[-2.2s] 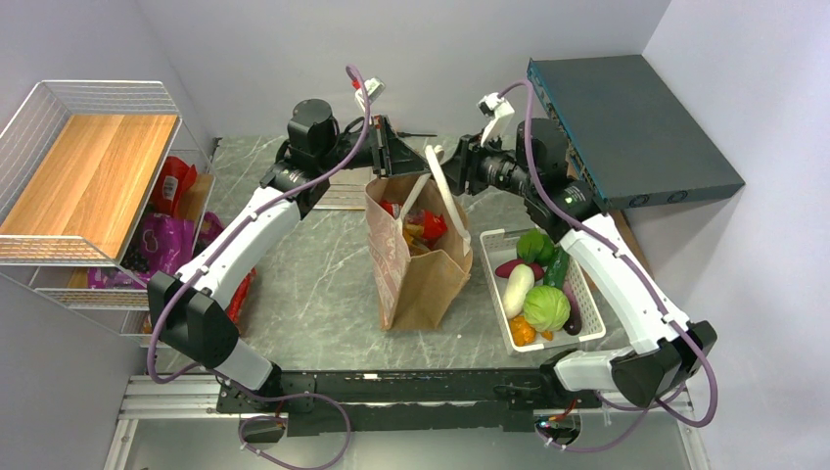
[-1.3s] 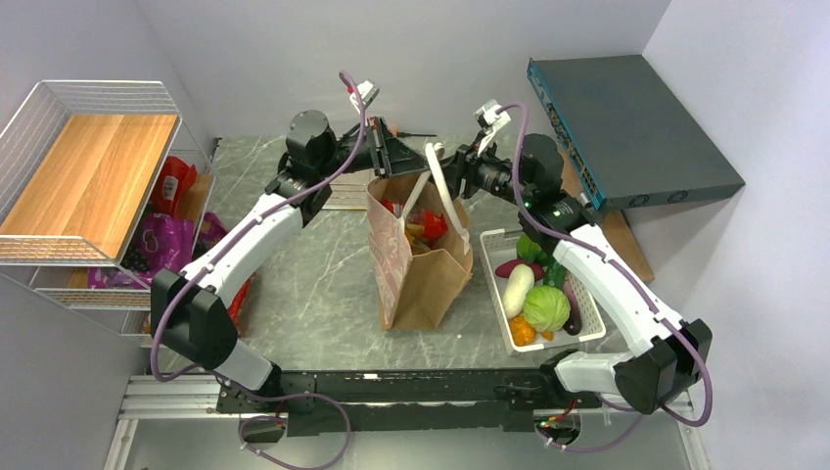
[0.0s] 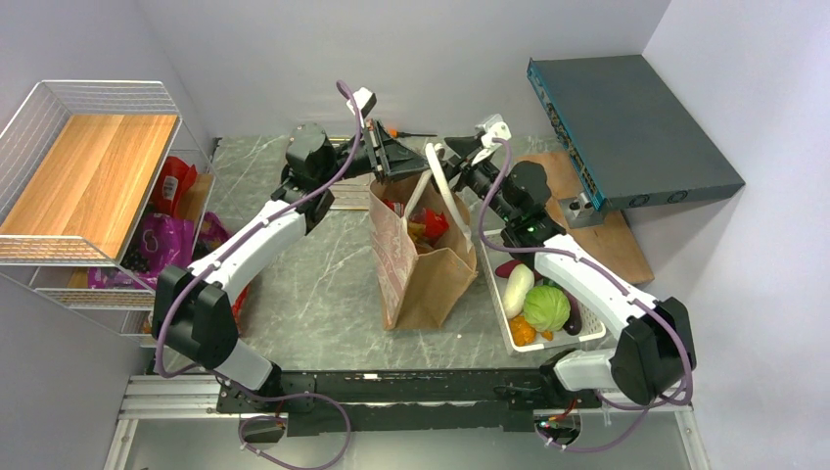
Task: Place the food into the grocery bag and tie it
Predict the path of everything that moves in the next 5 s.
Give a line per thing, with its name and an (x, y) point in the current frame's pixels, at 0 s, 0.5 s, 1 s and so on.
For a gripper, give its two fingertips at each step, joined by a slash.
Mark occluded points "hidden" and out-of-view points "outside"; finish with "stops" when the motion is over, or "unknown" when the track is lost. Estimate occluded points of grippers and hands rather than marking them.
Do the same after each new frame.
robot's left gripper: (434, 163)/(434, 163) (434, 163)/(434, 162) (432, 166)/(432, 166) (428, 177)/(431, 173) (426, 176)/(428, 174) (428, 171)/(428, 170) (431, 171)/(431, 171) (429, 178)/(429, 178) (426, 180)/(426, 179) (416, 180)/(416, 180) (407, 177)/(407, 177)
robot's right gripper: (419, 157)/(443, 140) (429, 162)/(450, 148) (435, 153)/(441, 149) (435, 156)/(438, 154) (432, 169)/(442, 162) (434, 184)/(449, 172) (432, 186)/(450, 174) (470, 179)/(489, 170) (437, 217)/(443, 210) (430, 216)/(431, 216) (417, 223)/(417, 222)

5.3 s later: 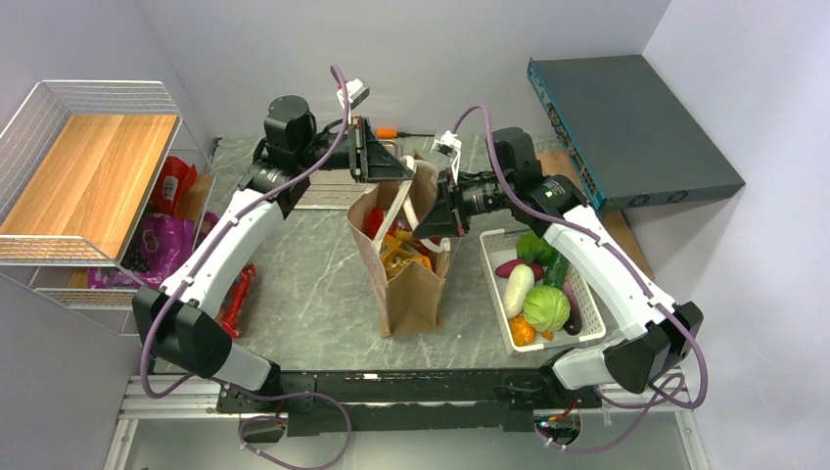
robot's left gripper: (414, 175)/(414, 175) (417, 178)/(417, 178) (425, 169)/(425, 168) (424, 169)/(426, 165) (404, 169)/(418, 150) (386, 176)/(406, 159) (379, 169)/(395, 158) (371, 174)/(393, 163) (383, 157)/(394, 151) (380, 142)/(399, 132) (302, 184)/(337, 183)
robot's right gripper: (412, 234)/(412, 234) (419, 224)/(419, 223) (396, 223)/(396, 222) (395, 213)/(395, 213) (386, 214)/(387, 213) (377, 222)/(378, 222) (375, 223)/(376, 222) (378, 220)/(378, 220) (376, 223)/(376, 222) (358, 222)/(358, 221) (376, 213)/(376, 213)

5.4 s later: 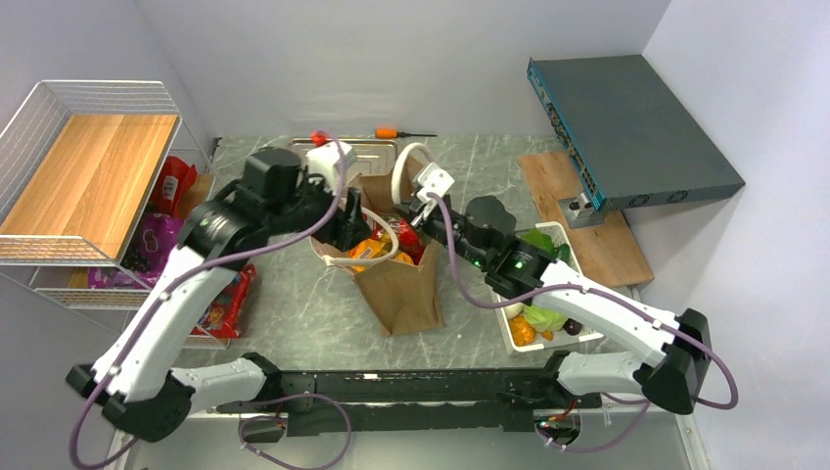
robot's left gripper: (344, 215)/(370, 231) (360, 236)/(380, 256) (355, 266)/(369, 283) (368, 247)/(369, 248) (364, 231)/(372, 235) (369, 235)/(379, 241) (360, 267)/(377, 283) (358, 278)/(358, 278) (365, 222)/(365, 222) (375, 215)/(375, 216) (394, 216)/(395, 216)
robot's right gripper: (395, 203)/(395, 202) (431, 195)/(432, 195) (435, 195)/(435, 195) (437, 196)/(437, 195) (436, 194)/(437, 194) (438, 195)/(438, 195) (439, 197)/(440, 196) (439, 197)/(440, 196) (433, 189)/(434, 188) (402, 203)/(402, 203) (381, 210)/(381, 209)

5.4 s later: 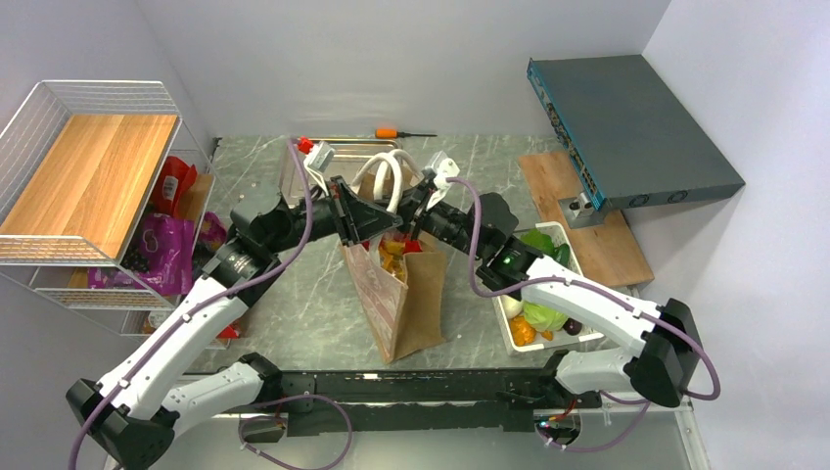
brown paper grocery bag: (397, 260) (394, 261) (391, 263) (388, 265) (385, 266) (382, 268) (379, 270) (377, 272) (374, 273) (371, 275) (368, 277)
robot's left gripper: (402, 218)/(402, 218) (393, 216)/(403, 222) (371, 215)/(385, 221) (366, 200)/(383, 204) (358, 192)/(392, 194) (322, 196)/(362, 200) (343, 212)/(347, 212) (344, 204)/(345, 204) (350, 199)/(352, 199) (339, 207)/(340, 207) (313, 207)/(314, 208)
robot's right gripper: (372, 200)/(372, 200) (365, 199)/(365, 199) (360, 214)/(361, 214) (348, 250)/(348, 250) (338, 257)/(338, 256) (328, 261)/(328, 261) (315, 275)/(314, 275) (329, 272)/(330, 262) (392, 204)/(403, 187) (366, 167)/(375, 158) (357, 172)/(364, 162)

